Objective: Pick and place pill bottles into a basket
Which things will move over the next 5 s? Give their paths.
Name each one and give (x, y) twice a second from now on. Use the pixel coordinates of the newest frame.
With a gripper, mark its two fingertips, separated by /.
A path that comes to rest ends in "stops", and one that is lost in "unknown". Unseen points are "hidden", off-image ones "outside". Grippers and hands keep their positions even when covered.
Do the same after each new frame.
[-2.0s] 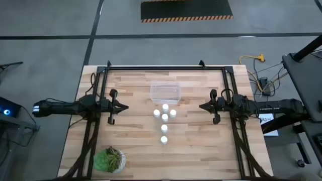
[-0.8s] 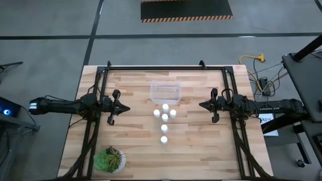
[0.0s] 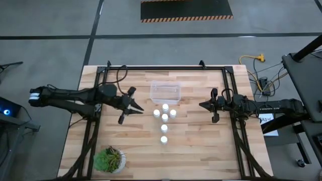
robot's left gripper: (144, 110)/(144, 112) (151, 109)/(147, 117) (154, 108)/(149, 116) (154, 101)/(150, 111) (156, 110)/(151, 119) (158, 115)/(153, 124) (163, 121)/(158, 130) (167, 125)/(163, 133) (167, 132)/(163, 140) (167, 135)/(162, 142) (167, 135)/(162, 142)

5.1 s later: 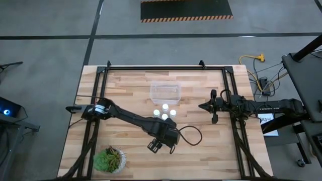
robot's left gripper: (168, 136)/(163, 143) (167, 138)/(162, 144) (169, 137)/(164, 143) (168, 137)/(163, 144) (168, 137)/(163, 144) (168, 137)/(163, 143) (167, 137)/(162, 143) (168, 137)/(163, 143) (168, 138)/(164, 142) (172, 139)/(168, 144) (171, 118)/(167, 124)

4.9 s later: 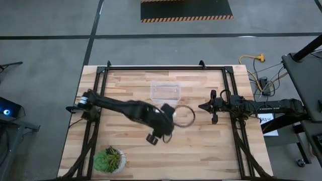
robot's left gripper: (172, 124)/(168, 130) (169, 95)/(167, 101) (163, 84)/(161, 89) (161, 82)/(159, 88) (160, 84)/(159, 89) stops

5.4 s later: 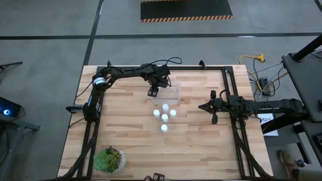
robot's left gripper: (158, 83)/(157, 88) (158, 83)/(156, 89) (158, 82)/(157, 88) (159, 81)/(158, 87) (160, 81)/(158, 87) (162, 84)/(160, 91) (163, 96)/(160, 103) (163, 113)/(159, 120) (164, 119)/(160, 126) (166, 125)/(162, 131) (166, 125)/(162, 131)

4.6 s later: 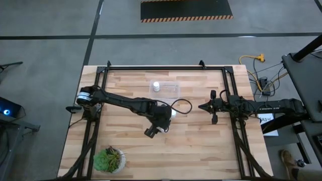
robot's left gripper: (166, 125)/(162, 131) (166, 124)/(162, 131) (170, 120)/(166, 127) (176, 115)/(173, 122) (183, 109)/(180, 117) (176, 122)/(173, 129) (172, 123)/(169, 130) (168, 124)/(164, 131) stops

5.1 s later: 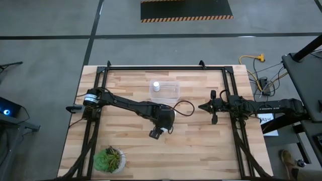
white pill bottle: (164, 129) (164, 129) (164, 129) (165, 129) hidden hidden hidden (159, 90) (157, 94) stops
robot's left gripper: (168, 124)/(164, 131) (168, 125)/(165, 131) (168, 125)/(165, 131) (167, 126)/(165, 131) (168, 129)/(166, 133) (167, 109)/(165, 114) (163, 87)/(162, 92) (160, 87)/(159, 91) (158, 91)/(157, 95) stops

